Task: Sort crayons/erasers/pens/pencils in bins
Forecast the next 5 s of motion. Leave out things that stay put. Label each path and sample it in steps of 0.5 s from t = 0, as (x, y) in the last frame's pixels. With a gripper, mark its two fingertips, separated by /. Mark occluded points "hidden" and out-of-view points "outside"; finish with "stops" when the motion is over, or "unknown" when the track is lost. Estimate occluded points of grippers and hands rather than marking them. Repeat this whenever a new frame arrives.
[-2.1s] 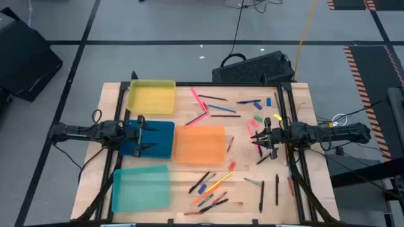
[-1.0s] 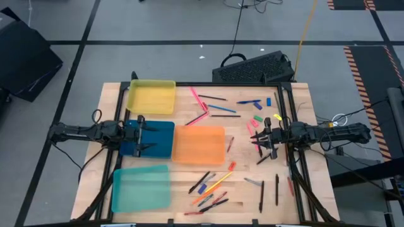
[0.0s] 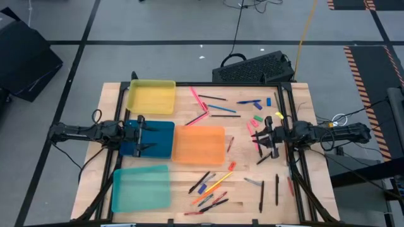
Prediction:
reddish-brown crayon: (230, 144) (230, 144) (230, 144) (230, 144) (230, 144) (230, 143) hidden (215, 144) (201, 149) (198, 151) (199, 154)
robot's right gripper: (251, 142)/(250, 139) (249, 139)/(249, 135) (241, 144)/(241, 137) (232, 145)/(231, 137) (231, 146)/(228, 140) (233, 147)/(232, 146) (247, 146)/(246, 145) (211, 144)/(211, 143) (198, 147)/(198, 143) (204, 179)/(201, 171) (208, 182)/(206, 176)

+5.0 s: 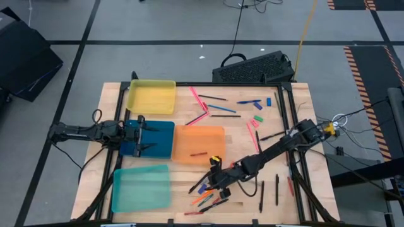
gray crayon: (209, 178) (209, 178) (209, 179) (210, 178) (211, 157) (205, 149) (200, 148) stops
red crayon: (220, 197) (220, 197) (220, 197) (220, 197) (220, 197) (220, 197) (220, 197) (220, 197) (220, 197) (220, 196) (217, 190)
robot's right gripper: (208, 182)/(206, 176) (211, 180)/(210, 176) (214, 177)/(213, 176) (215, 179)/(214, 178) (208, 159)/(208, 158) (204, 145)/(204, 143) (202, 157)/(201, 149) (212, 203)/(209, 194) (223, 201)/(219, 194) (225, 193)/(223, 191) (224, 192)/(223, 191)

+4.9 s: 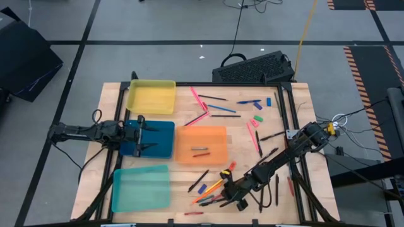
red crayon: (220, 195) (205, 166) (194, 143) (198, 140) (201, 137) stops
yellow pencil: (219, 182) (219, 182) (219, 182) (219, 182) (219, 182) (219, 182) (232, 169) (270, 169) (279, 170) stops
robot's right gripper: (225, 191)/(224, 190) (212, 175)/(212, 174) (199, 144)/(199, 142) (203, 173)/(201, 165) (205, 204)/(203, 198) (206, 202)/(204, 197) (205, 201)/(203, 196) (211, 200)/(209, 195) (210, 194)/(209, 191) stops

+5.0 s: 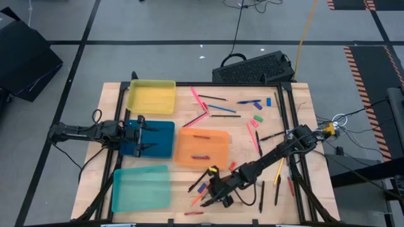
green crayon: (208, 195) (209, 197) (210, 194) (210, 194) hidden hidden (199, 144) stops
robot's right gripper: (210, 193)/(208, 189) (213, 195)/(211, 191) (216, 192)/(215, 190) (218, 192)/(217, 191) (200, 157)/(199, 156) (197, 146)/(197, 145) (197, 168)/(195, 161) (193, 213)/(191, 205) (195, 216)/(192, 209) (199, 210)/(198, 207) (194, 208)/(194, 207)

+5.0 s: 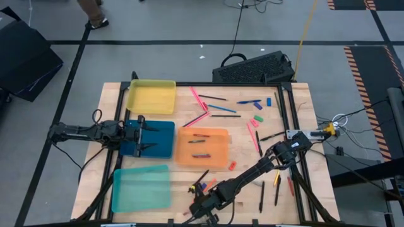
crimson crayon: (191, 211) (187, 180) (193, 167) (199, 153) (201, 147) (201, 144) stops
black pen: (277, 190) (277, 190) (277, 190) (277, 190) (277, 190) (277, 190) (277, 190) (277, 190) (277, 190) (275, 190) (269, 189)
robot's right gripper: (194, 208)/(194, 207) (196, 159)/(195, 158) (204, 143)/(204, 142) (219, 137)/(221, 130) (250, 141)/(254, 137) (265, 176)/(268, 173) (288, 184)/(292, 181) (289, 189)/(292, 185) (287, 188)/(288, 187) (282, 186)/(282, 185) (260, 178)/(260, 177)

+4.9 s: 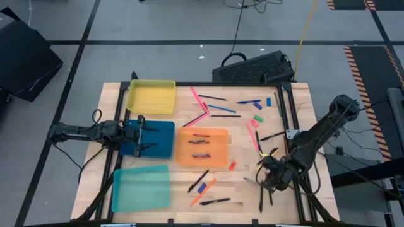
bright red crayon: hidden (230, 161) (196, 145) hidden (205, 143) stops
robot's right gripper: (268, 180)/(268, 179) (227, 161)/(228, 160) (205, 144)/(205, 143) (206, 147)/(207, 141) (265, 164)/(267, 157) (292, 172)/(292, 160) (290, 173)/(289, 161) (290, 173)/(289, 161) (292, 172)/(291, 160) (283, 176)/(282, 164) (294, 187)/(294, 174)

